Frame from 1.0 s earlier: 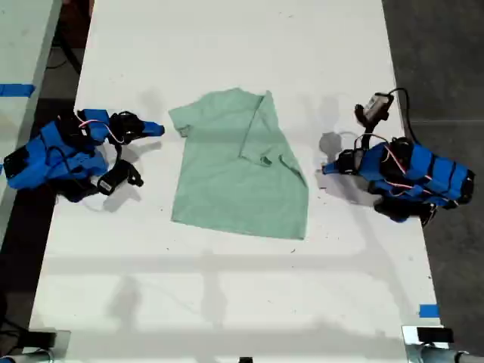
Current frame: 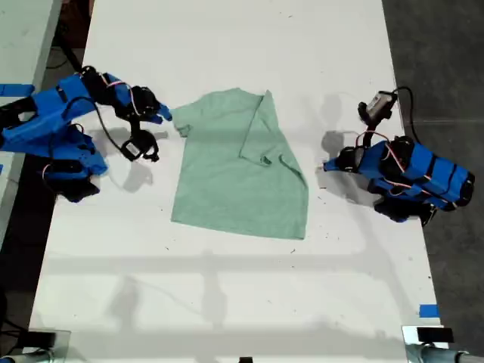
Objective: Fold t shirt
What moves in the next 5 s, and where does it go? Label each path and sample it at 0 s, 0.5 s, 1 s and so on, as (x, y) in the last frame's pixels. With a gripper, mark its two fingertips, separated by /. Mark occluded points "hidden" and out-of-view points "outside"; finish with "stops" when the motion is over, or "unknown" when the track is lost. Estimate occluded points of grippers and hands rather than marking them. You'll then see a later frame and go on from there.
light green t-shirt: (238, 168) (235, 171) (232, 174) (231, 177) stops
robot's left gripper: (171, 108)/(175, 106) (176, 110)/(191, 107) (167, 135)/(168, 135) (169, 118)/(170, 118) (217, 145)/(220, 145) (198, 111)/(204, 109) (176, 159)/(176, 159) (168, 150)/(168, 150) stops

